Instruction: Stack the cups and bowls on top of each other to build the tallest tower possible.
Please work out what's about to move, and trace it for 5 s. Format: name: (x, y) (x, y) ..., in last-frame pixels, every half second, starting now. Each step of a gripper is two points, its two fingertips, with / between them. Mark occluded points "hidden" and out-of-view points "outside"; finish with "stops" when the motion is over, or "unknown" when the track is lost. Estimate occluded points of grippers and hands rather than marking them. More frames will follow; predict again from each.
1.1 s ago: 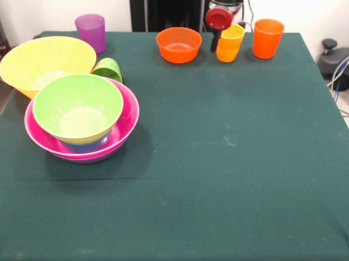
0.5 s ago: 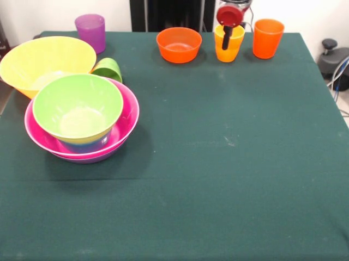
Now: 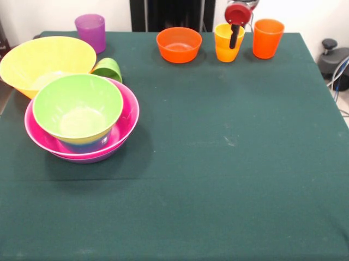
yellow plastic cup: (229, 42) (229, 42) (229, 42) (230, 39) stops
robot gripper: (232, 48)/(235, 36) (231, 51)/(234, 39) (223, 51)/(228, 40) (223, 45)/(227, 35) (223, 38)/(227, 29) (221, 39)/(226, 29) (220, 39)/(226, 29) (220, 38)/(226, 28) (222, 28)/(227, 18) (223, 13)/(228, 3) outside

